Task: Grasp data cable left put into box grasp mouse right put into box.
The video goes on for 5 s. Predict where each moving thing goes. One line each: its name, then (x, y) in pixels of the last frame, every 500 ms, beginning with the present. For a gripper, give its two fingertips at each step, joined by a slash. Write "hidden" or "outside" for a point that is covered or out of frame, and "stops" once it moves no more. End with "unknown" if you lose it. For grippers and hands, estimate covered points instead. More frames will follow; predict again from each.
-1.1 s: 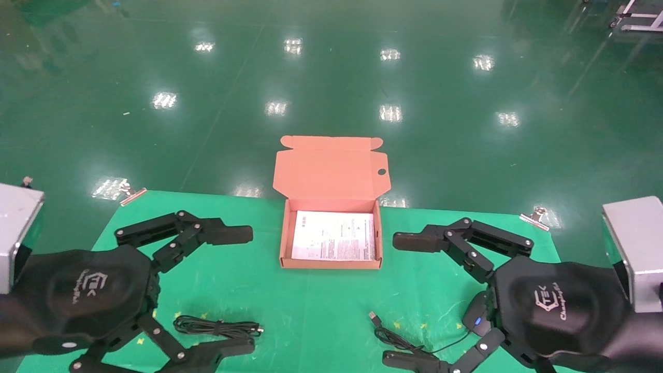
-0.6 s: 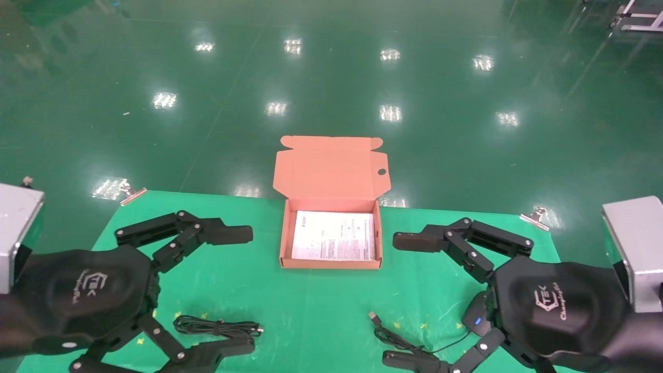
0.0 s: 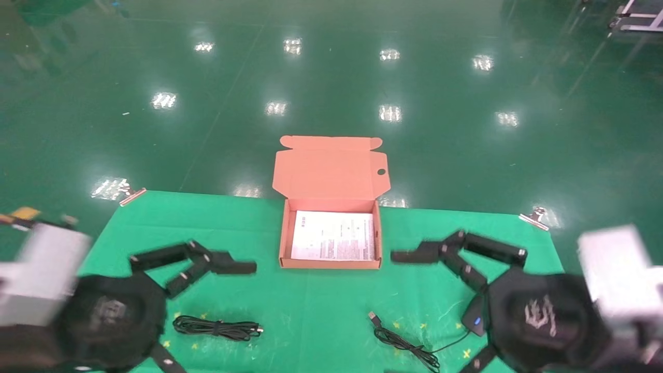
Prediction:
black coiled data cable: (218, 327) (218, 327) (218, 327) (218, 327) (218, 327) (218, 327) (218, 327) (219, 325) (221, 321) (219, 258) (244, 166)
black wired mouse: (481, 313) (481, 313) (481, 313) (481, 313) (481, 313) (481, 313) (481, 313) (481, 313) (481, 313) (462, 265) (358, 156)
robot's left gripper: (248, 368)/(251, 284) outside/(241, 317) (207, 357)/(219, 307) (214, 362)/(218, 316) (214, 358)/(216, 316) (207, 348)/(209, 308) (208, 345)/(210, 310) (212, 339)/(213, 318) (213, 331)/(213, 324) (211, 273)/(212, 268) (232, 175)/(232, 170)
robot's right gripper: (401, 367)/(400, 280) outside/(411, 319) outside/(427, 336) outside/(425, 341) outside/(422, 337) outside/(422, 334) outside/(421, 336) (425, 367)/(420, 344) (423, 356)/(422, 349) (437, 243)/(437, 240) (377, 106)/(378, 102)

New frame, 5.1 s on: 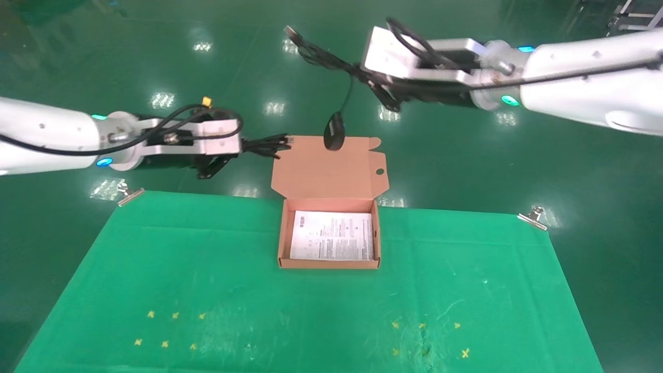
black coiled data cable: (251, 146) (251, 122) (201, 139) (178, 138) (173, 140) (197, 150) (261, 179) (315, 206) (336, 219) (336, 225) (336, 228)
black wired mouse: (334, 132) (337, 141) (328, 177) (315, 219) (308, 235) (312, 239) stops
robot's left gripper: (235, 161)/(235, 156) (228, 135)/(228, 130) (182, 145)/(182, 140) (152, 149)/(151, 144) (151, 149)/(150, 144) (175, 160)/(175, 155) (256, 186)/(256, 182) (308, 207)/(309, 203) (330, 219)/(330, 214) (326, 213)/(326, 205) (307, 164)/(304, 143)
robot's right gripper: (364, 90)/(364, 86) (338, 69)/(339, 65) (327, 116)/(328, 113) (312, 172)/(313, 169) (329, 205)/(330, 202) (335, 207)/(336, 203) (373, 192)/(380, 176) (404, 193)/(418, 163) (408, 199)/(424, 163) (409, 195)/(425, 157) (415, 179)/(431, 139)

